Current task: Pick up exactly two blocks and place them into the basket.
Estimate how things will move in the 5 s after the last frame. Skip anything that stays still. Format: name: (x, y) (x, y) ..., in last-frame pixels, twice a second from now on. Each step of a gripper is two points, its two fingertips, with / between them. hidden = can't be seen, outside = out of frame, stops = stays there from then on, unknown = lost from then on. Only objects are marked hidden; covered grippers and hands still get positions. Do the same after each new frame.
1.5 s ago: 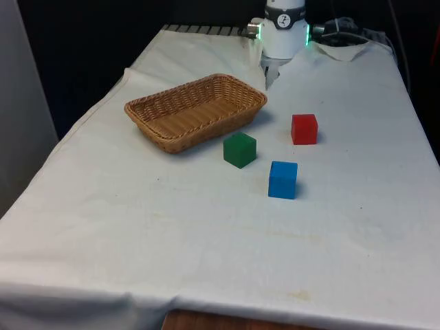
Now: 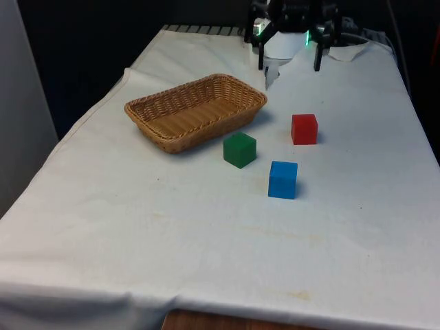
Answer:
blue cube: (283, 180) (283, 180) (283, 180) (283, 180) (283, 180) (283, 180) (283, 180) (283, 179) (283, 168) (280, 145) (271, 117)
black two-finger gripper: (261, 69)/(316, 70) (257, 101)/(312, 103) (254, 134)/(308, 136) (260, 152)/(313, 155) (261, 167)/(313, 170) (257, 172)/(309, 176) (262, 181)/(306, 184) (268, 183)/(300, 185) (268, 171)/(299, 174) (265, 149)/(296, 151) (256, 120)/(287, 122)

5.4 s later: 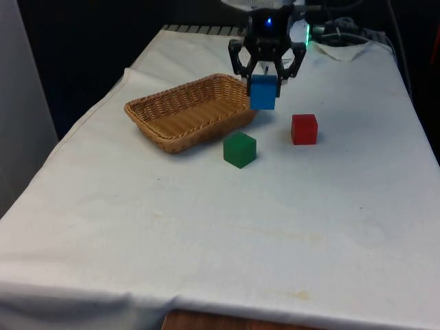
blue cube: (263, 92) (250, 74) (237, 56) (228, 65) (221, 82) (221, 92) (220, 104) stops
black two-finger gripper: (248, 96)/(278, 97) (236, 77)/(265, 79) (223, 59)/(252, 60) (214, 68)/(241, 69) (208, 86)/(234, 87) (207, 91)/(233, 93) (201, 93)/(239, 96) (200, 88)/(241, 92) (212, 72)/(254, 74) (239, 68)/(282, 69) (261, 70)/(306, 71)

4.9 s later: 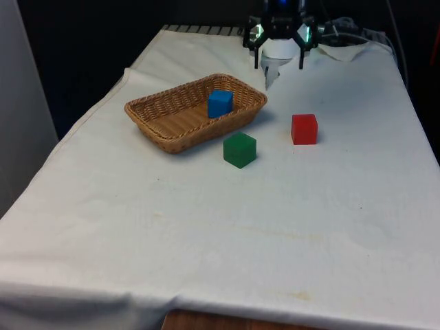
red cube: (304, 129) (304, 129) (304, 129) (306, 130) (309, 130) stops
black two-finger gripper: (256, 68)/(301, 69) (279, 80)/(324, 81) (296, 104)/(340, 105) (297, 113)/(337, 117) (298, 123)/(335, 128) (306, 123)/(329, 133) (308, 120)/(330, 123) (311, 114)/(334, 114) (310, 115)/(338, 114) (305, 113)/(347, 112) (296, 122)/(338, 121)

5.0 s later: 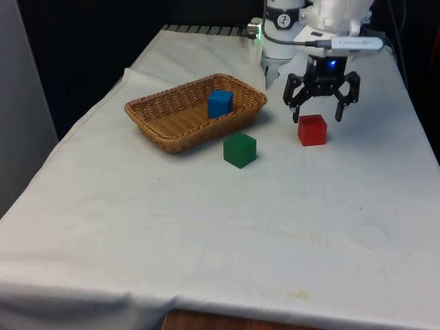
red cube: (312, 130) (312, 130) (309, 131) (311, 118) (312, 97) (309, 77) (289, 64) (261, 63) (237, 68) (222, 75) (215, 81)
black two-finger gripper: (296, 122)/(338, 121) (289, 133)/(330, 132) (296, 137)/(322, 135) (296, 124)/(324, 123) (297, 104)/(326, 102) (294, 85)/(324, 83) (274, 72)/(304, 70) (247, 70)/(276, 70) (222, 75)/(251, 74) (208, 82)/(237, 83) (202, 88)/(230, 88)

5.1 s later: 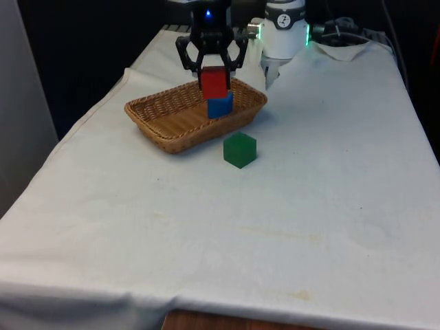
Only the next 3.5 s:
red cube: (214, 82) (189, 94) (174, 99) (177, 113) (179, 117) stops
black two-finger gripper: (201, 89)/(229, 89) (176, 99)/(203, 100) (159, 101)/(187, 103) (154, 103)/(188, 106) (152, 102)/(193, 105) (168, 98)/(212, 100) (191, 94)/(237, 94) (216, 89)/(264, 88)

